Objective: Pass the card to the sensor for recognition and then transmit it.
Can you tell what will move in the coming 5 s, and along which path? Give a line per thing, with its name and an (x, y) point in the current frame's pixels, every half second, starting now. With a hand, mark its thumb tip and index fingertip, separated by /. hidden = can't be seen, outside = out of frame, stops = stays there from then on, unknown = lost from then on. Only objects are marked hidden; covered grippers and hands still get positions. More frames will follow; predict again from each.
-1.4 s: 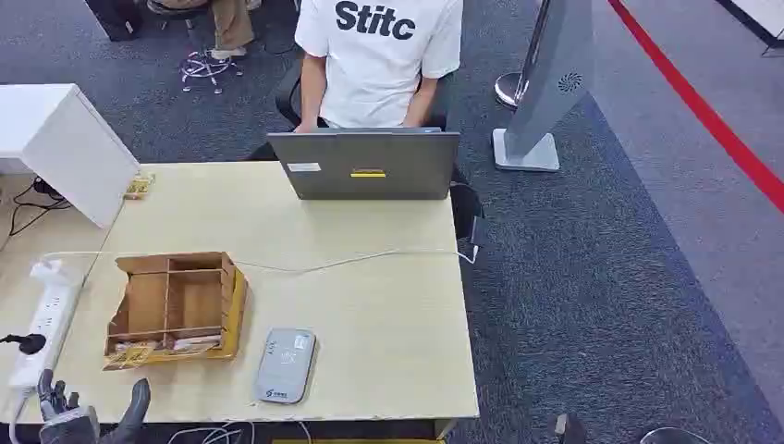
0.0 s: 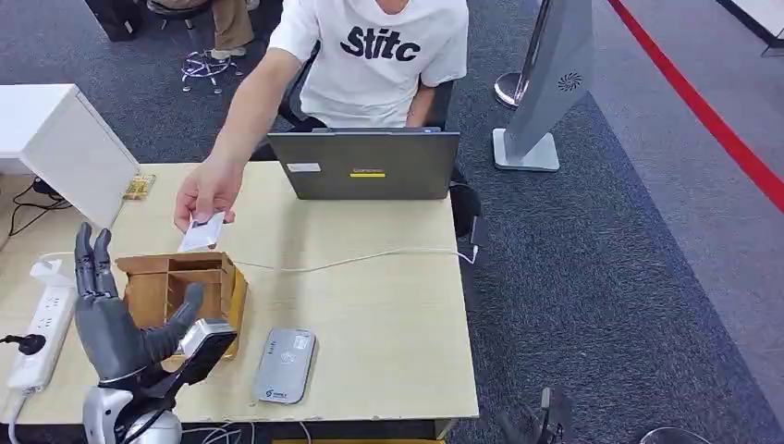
white ID card: (202, 232) (187, 235) (203, 261) (240, 302) (249, 330) (257, 350) (244, 333) (224, 307) (153, 247) (229, 205) (256, 201)
left robot hand: (196, 286)/(105, 232) (184, 248)/(164, 230) (203, 266)/(199, 255) (243, 308)/(240, 294) (252, 334)/(247, 321) (257, 353)/(254, 341) (242, 338)/(238, 326) (220, 314)/(216, 303) (153, 255)/(147, 243) (207, 280)/(173, 228) (260, 341)/(257, 279)
right robot hand: (502, 415)/(527, 419) (486, 406)/(514, 415) (486, 407)/(514, 416) (494, 407)/(521, 419) (499, 410)/(526, 412) (502, 411)/(528, 414) (500, 409)/(526, 416) (496, 406)/(524, 417) (479, 399)/(505, 391) (482, 403)/(511, 409) (495, 406)/(522, 402)
human hand: (202, 218)/(183, 227) (189, 224)/(177, 225) (202, 177)/(189, 175) (254, 132)/(239, 130) (266, 123)/(252, 126) (242, 147)/(230, 156) (242, 178)/(232, 190) (250, 210)/(240, 224) (151, 238)/(163, 245) (222, 200)/(222, 210) (252, 195)/(243, 204)

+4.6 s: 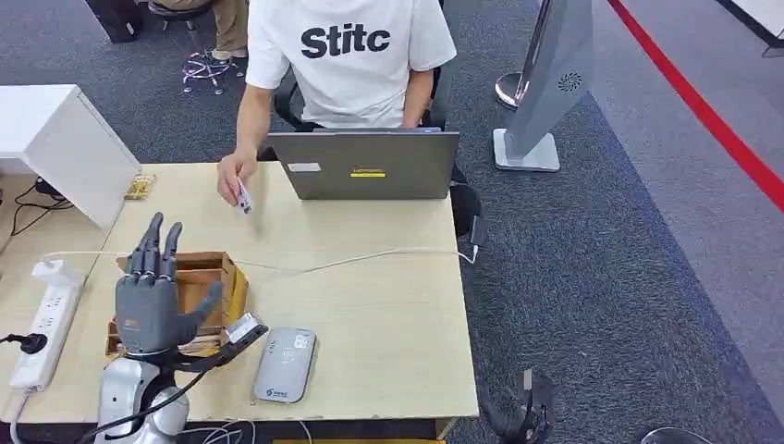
white ID card: (244, 196) (258, 202) stops
tan printed card: (196, 342) (196, 342) hidden (196, 342) (196, 342) (196, 342) (196, 342) (197, 339) (179, 269) (138, 234) (157, 183)
left robot hand: (218, 285)/(178, 224) (271, 356)/(277, 293) (252, 375)/(257, 318) (202, 382)/(189, 317) (169, 371)/(149, 308) (188, 362)/(173, 307) (186, 352)/(184, 336) (186, 348)/(186, 337) (164, 285)/(163, 271) (125, 245)/(124, 232) (138, 250)/(107, 197)
right robot hand: (483, 404)/(512, 412) (499, 407)/(524, 400) (506, 412)/(530, 415) (506, 412)/(531, 413) (503, 409)/(528, 404) (499, 406)/(524, 401) (497, 405)/(523, 401) (497, 405)/(523, 404) (495, 401)/(521, 406) (478, 397)/(500, 384) (479, 400)/(501, 389)
human hand: (236, 193)/(234, 202) (256, 195)/(245, 205) (247, 188)/(239, 194) (247, 187)/(240, 193) (249, 188)/(243, 194) (249, 189)/(244, 195) (250, 189)/(244, 195) (250, 189)/(245, 196) (208, 164)/(196, 158) (120, 226)/(135, 232) (147, 179)/(134, 173)

